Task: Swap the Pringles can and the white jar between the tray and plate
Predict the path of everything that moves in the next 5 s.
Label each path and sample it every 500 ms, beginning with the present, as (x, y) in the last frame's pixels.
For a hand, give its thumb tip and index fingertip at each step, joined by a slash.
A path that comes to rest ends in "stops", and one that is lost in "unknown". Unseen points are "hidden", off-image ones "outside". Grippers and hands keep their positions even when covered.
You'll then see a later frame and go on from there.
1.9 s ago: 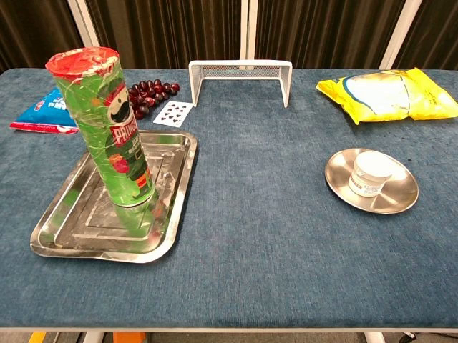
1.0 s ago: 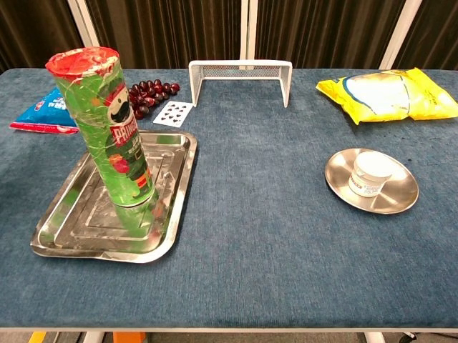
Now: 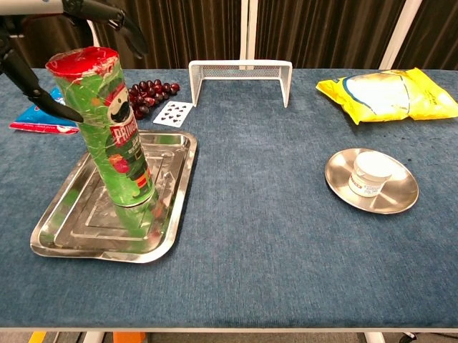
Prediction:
green Pringles can: (107, 126) (106, 127) (160, 94) (226, 94) (240, 95) (245, 100) (254, 100) stops
left robot hand: (81, 119)/(144, 53) (89, 118)/(124, 71) (145, 84)/(182, 37) (218, 80)/(254, 36) (232, 84)/(268, 39) (233, 91)/(277, 44) (230, 73)/(276, 14) (87, 72)/(127, 7) outside outside outside
right robot hand: outside outside outside outside outside outside outside outside (438, 177)/(388, 106) (405, 188)/(359, 124) (378, 191)/(345, 152)

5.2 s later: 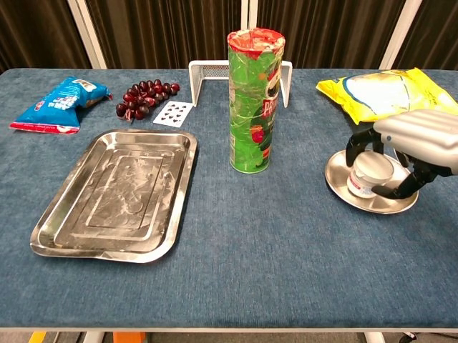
green Pringles can: (254, 100) (254, 100) (254, 100) (254, 100) (254, 100) (254, 100) (256, 93) (293, 84) (378, 89) (388, 112) (390, 119)
small white jar: (370, 174) (312, 169) (241, 197) (239, 204) stops
right robot hand: (374, 189)/(349, 164) (319, 185)/(290, 159) (249, 213)/(212, 181) (253, 185)/(197, 117) (257, 68)/(234, 0) (270, 79)/(235, 6) (263, 85)/(227, 23) (302, 73)/(272, 21) (394, 76)/(364, 28) (405, 99)/(371, 51) (423, 101)/(384, 31)

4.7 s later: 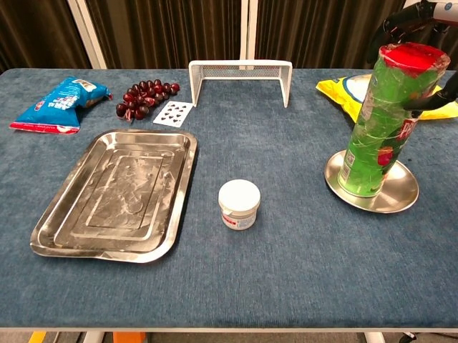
small white jar: (239, 204) (239, 204) (239, 204) (239, 204) (239, 204) (239, 204) (239, 204) (240, 203) (239, 199) (226, 179) (191, 156)
left robot hand: outside outside (0, 144)/(26, 74) (93, 179)/(138, 109) (162, 215)/(222, 153) (200, 238)/(266, 186) (215, 237)/(271, 199) (232, 229)/(268, 199) (246, 219)/(263, 198) (236, 199)/(250, 180) (204, 173)/(215, 157)
right robot hand: (405, 106)/(370, 60) (434, 98)/(393, 12) outside outside outside outside outside outside outside outside outside

